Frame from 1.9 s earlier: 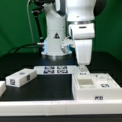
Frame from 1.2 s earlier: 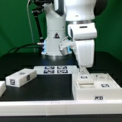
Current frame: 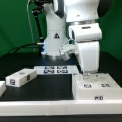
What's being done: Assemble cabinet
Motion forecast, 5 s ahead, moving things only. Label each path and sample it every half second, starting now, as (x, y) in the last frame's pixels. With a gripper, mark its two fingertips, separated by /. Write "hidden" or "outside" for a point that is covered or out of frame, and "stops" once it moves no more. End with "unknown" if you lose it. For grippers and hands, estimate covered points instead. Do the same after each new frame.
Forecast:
gripper: (85, 79)/(85, 78) (81, 71)/(78, 66) (76, 57)/(82, 56) (76, 58)/(82, 57) (74, 61)/(88, 58) (75, 66)/(94, 62) (76, 67)/(98, 64) (76, 69)/(98, 67) (74, 76)/(97, 74) (76, 81)/(99, 79) (74, 83)/(97, 81)

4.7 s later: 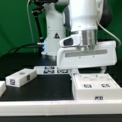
white cabinet door with handle: (86, 82) (86, 82) (86, 82) (86, 82) (86, 81) (83, 77) (82, 76) (82, 74) (81, 74) stops
white cabinet body: (96, 88) (96, 88) (96, 88) (96, 88) (95, 87) (93, 83) (92, 81) (91, 79) (90, 77) (89, 76) (89, 76)
gripper: (76, 82)/(99, 79) (74, 86)/(97, 84) (77, 87)/(100, 85) (84, 86)/(93, 85) (88, 86)/(89, 86) (87, 77)/(87, 77) (86, 71)/(86, 71) (86, 66)/(86, 66) (85, 58)/(85, 58) (84, 55)/(84, 55) (85, 55)/(85, 55)

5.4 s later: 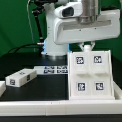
white cabinet door with handle: (81, 74) (84, 82) (85, 84) stops
white cabinet body: (91, 76) (93, 78) stops
gripper: (87, 55)/(87, 55) (88, 51)/(88, 51) (88, 52)/(88, 52) (81, 53)/(94, 51) (61, 58)/(83, 57) (52, 61)/(75, 59) (39, 61)/(61, 61) (40, 60)/(60, 63) (24, 63)/(44, 66) (23, 64)/(43, 66) (10, 68)/(29, 70)

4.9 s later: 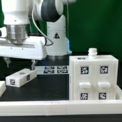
white rectangular cabinet top: (21, 78) (21, 78) (21, 77) (21, 77) (36, 67) (51, 57) (62, 49) (69, 43) (77, 39) (83, 38) (85, 39)
gripper: (11, 68)/(30, 70) (10, 71)/(29, 73) (11, 75)/(30, 78) (15, 75)/(28, 77) (23, 68)/(37, 70) (43, 56)/(58, 56) (51, 51)/(67, 51) (57, 45)/(73, 45) (74, 35)/(93, 35) (73, 38)/(92, 38) (76, 37)/(98, 37)

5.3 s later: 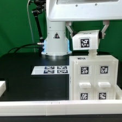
white rectangular cabinet top: (86, 40) (91, 43) (92, 46) (91, 48) (91, 49) (91, 49) (91, 49) (92, 49) (94, 49) stops
gripper: (76, 38)/(98, 38) (82, 42)/(103, 41) (80, 45)/(102, 45) (80, 47)/(102, 47) (80, 47)/(102, 47) (80, 47)/(102, 47) (81, 47)/(102, 48) (85, 46)/(100, 49) (91, 46)/(96, 50) (94, 46)/(93, 51) (97, 44)/(96, 50)

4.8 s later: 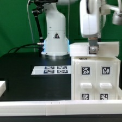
gripper: (97, 46)/(95, 51) (97, 38)/(98, 43) (96, 38)/(104, 42) (92, 38)/(116, 38) (89, 37)/(120, 35) (87, 40)/(117, 36) (87, 40)/(110, 36) (93, 45)/(103, 41) (91, 50)/(99, 46) (89, 50)/(98, 47) (85, 50)/(102, 47)

